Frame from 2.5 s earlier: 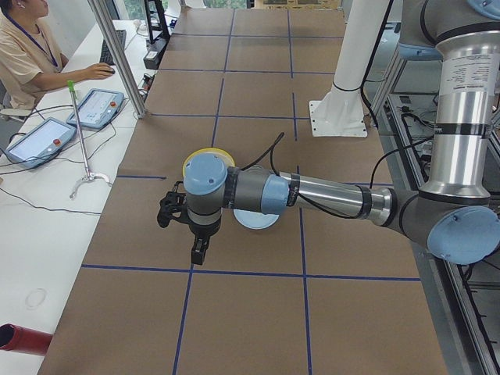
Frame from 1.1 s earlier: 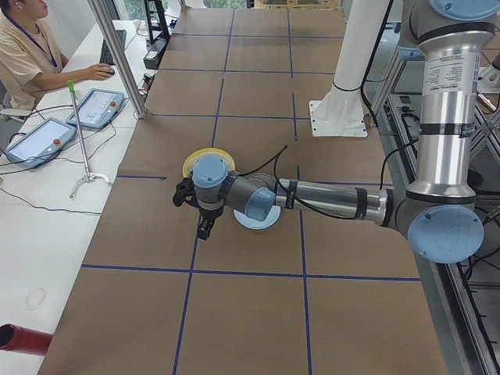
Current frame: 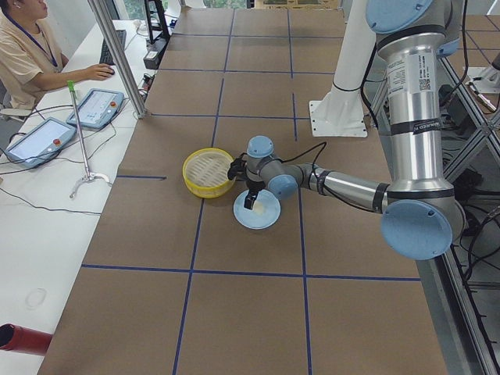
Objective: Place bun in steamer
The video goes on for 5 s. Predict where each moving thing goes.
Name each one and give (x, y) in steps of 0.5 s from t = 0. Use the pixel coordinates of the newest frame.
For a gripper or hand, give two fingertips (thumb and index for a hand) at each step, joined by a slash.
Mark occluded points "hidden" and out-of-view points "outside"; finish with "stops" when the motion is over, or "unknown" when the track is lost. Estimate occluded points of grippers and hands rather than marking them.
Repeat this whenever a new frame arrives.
small white bun: (259, 208) (259, 208) (259, 208) (258, 205) (256, 200) (254, 195) (246, 188) (230, 178) (215, 169) stops
black robot gripper: (248, 209)/(252, 199) (248, 211)/(252, 202) (248, 214)/(252, 205) (248, 212)/(252, 204) (249, 206)/(253, 199) (250, 200)/(253, 194) (244, 192)/(246, 186) (229, 183)/(230, 177) (214, 174)/(215, 167) (210, 172)/(211, 164) (214, 174)/(214, 166)
human hand on the left: (107, 67)/(114, 71) (107, 67)/(114, 71) (107, 67)/(114, 71) (107, 67)/(114, 71) (107, 67)/(114, 71) (107, 67)/(114, 71) (106, 67)/(112, 70) (102, 65)/(108, 68) (99, 64)/(105, 66) stops

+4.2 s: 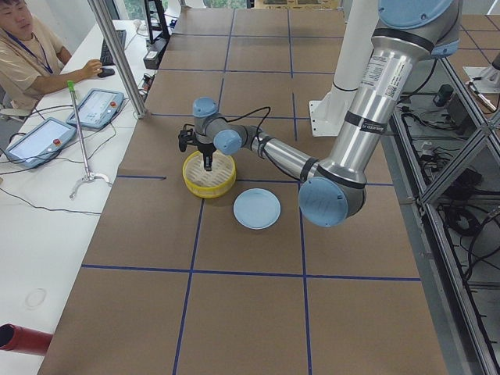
black robot gripper: (208, 170)/(209, 163) (211, 172)/(212, 165) (215, 175)/(216, 167) (216, 176)/(216, 166) (204, 178)/(205, 168) (191, 188)/(194, 178) (197, 218)/(200, 207) (203, 249)/(205, 236) (212, 265)/(214, 252) (225, 274)/(226, 260) (228, 276)/(229, 262)
human hand on the left: (98, 63)/(103, 66) (97, 62)/(103, 65) (96, 61)/(102, 65) (91, 56)/(96, 61) (80, 51)/(85, 55) (71, 49)/(75, 51) (72, 52)/(77, 53) (74, 55)/(79, 55) stops
human hand on the right: outside outside outside (53, 69)/(52, 73) (56, 56)/(56, 62) (61, 44)/(62, 51) (63, 49)/(66, 56) (66, 54)/(70, 61) (67, 57)/(72, 64) stops

